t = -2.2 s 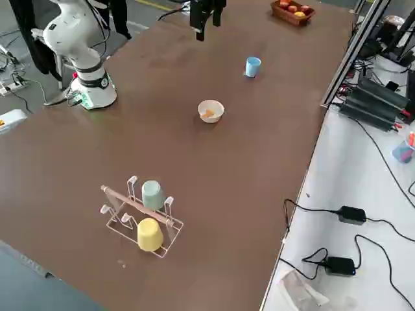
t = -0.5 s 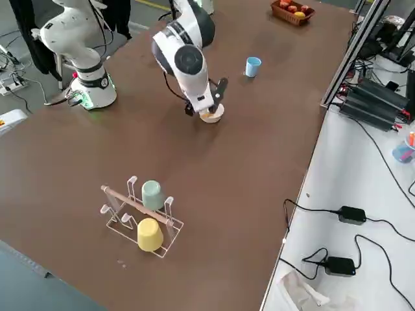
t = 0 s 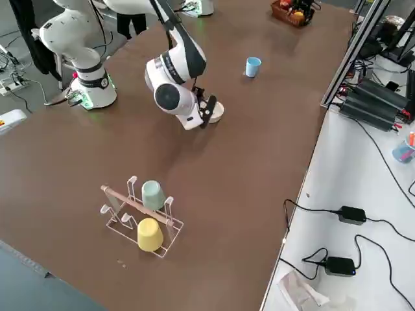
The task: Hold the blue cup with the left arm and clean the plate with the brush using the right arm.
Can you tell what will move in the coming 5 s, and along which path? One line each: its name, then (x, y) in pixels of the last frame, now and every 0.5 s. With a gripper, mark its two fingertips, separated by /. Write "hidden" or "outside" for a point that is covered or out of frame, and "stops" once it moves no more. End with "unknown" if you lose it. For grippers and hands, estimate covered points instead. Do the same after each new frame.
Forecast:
right gripper: (289, 15)/(303, 24) (276, 33)/(290, 41) (266, 44)/(281, 51) (259, 50)/(274, 56) (252, 56)/(267, 62) (246, 61)/(263, 67) (246, 61)/(262, 67) stops

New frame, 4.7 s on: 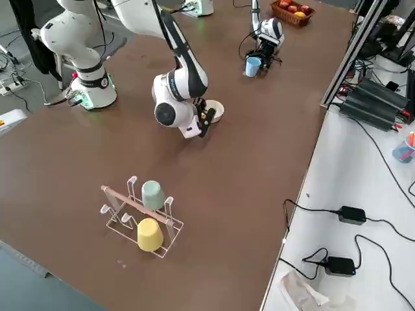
orange brush: (207, 114) (207, 114) (207, 114) (207, 113) (207, 113) (208, 111) (209, 108) hidden hidden hidden (247, 40)
left gripper: (202, 122)/(209, 108) (203, 119)/(207, 111) (203, 118)/(206, 112) (204, 117)/(206, 113) (204, 116)/(206, 113) (205, 114)/(207, 112) (207, 111)/(209, 109) (219, 83)/(221, 80) (230, 57)/(232, 56) (237, 46)/(239, 45) (244, 35)/(247, 34)

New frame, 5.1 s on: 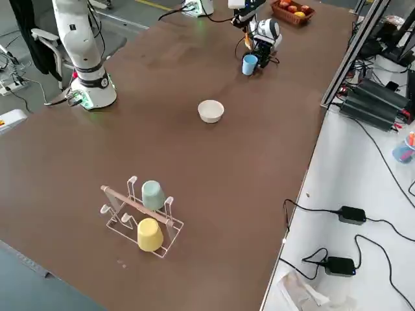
orange brush: (247, 40) (247, 44) (246, 48) (246, 52) (244, 56) (246, 57) (248, 57) (251, 58) (251, 60) (248, 60) (247, 59)
left gripper: (245, 33)/(248, 32) (245, 37)/(248, 36) (244, 42)/(247, 41) (244, 46)/(247, 45) (242, 50)/(246, 50) (244, 51)/(247, 51) (247, 51)/(250, 50) (251, 53)/(254, 52) (251, 56)/(255, 55) (248, 55)/(251, 54) (245, 54)/(248, 53)

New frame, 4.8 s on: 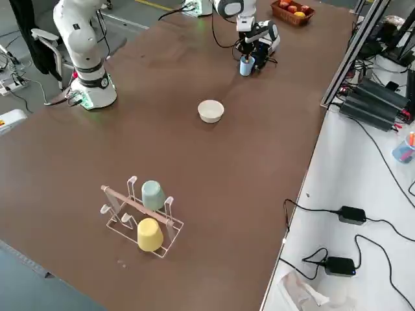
orange brush: (247, 60) (246, 58) (247, 58) (250, 58) (253, 57) (251, 56) (253, 49) (257, 41) (254, 41) (249, 50) (243, 60)
left gripper: (246, 55)/(249, 54) (244, 53)/(247, 52) (245, 52)/(248, 51) (250, 52)/(253, 51) (253, 52)/(257, 51) (252, 51)/(256, 50) (255, 44)/(258, 43) (259, 36)/(262, 34) (258, 36)/(261, 34) (253, 46)/(256, 44) (248, 58)/(251, 56)

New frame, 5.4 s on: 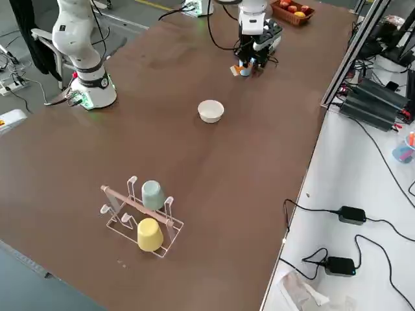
orange brush: (238, 69) (235, 76) (232, 84) (229, 91) (224, 95) (219, 98) (214, 102) (212, 106) (213, 106) (212, 107) (211, 109)
left gripper: (244, 67)/(247, 65) (240, 75)/(243, 72) (235, 83)/(238, 80) (231, 90)/(233, 87) (225, 94)/(228, 92) (220, 98)/(223, 96) (214, 103)/(217, 100) (212, 105)/(214, 103) (214, 104)/(216, 102) (213, 106)/(215, 104) (212, 108)/(214, 106)
right gripper: (239, 62)/(256, 69) (241, 61)/(258, 67) (243, 59)/(259, 65) (245, 58)/(261, 64) (256, 47)/(272, 52) (267, 36)/(283, 40) (277, 23)/(292, 25) (281, 14)/(298, 16) outside outside outside

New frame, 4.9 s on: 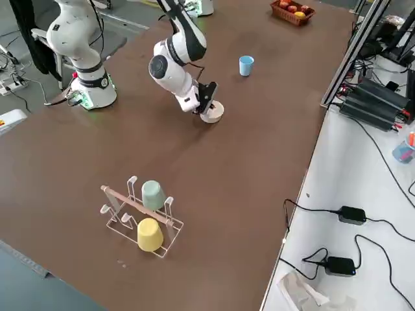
left gripper: (212, 108)/(214, 106) (212, 109)/(214, 106) (211, 110)/(213, 108) (208, 112)/(210, 110) (206, 114)/(208, 111) (204, 116)/(207, 112) (202, 118)/(207, 111) (202, 119)/(209, 108) (201, 120)/(211, 104) (201, 121)/(213, 102) (202, 122)/(214, 105)

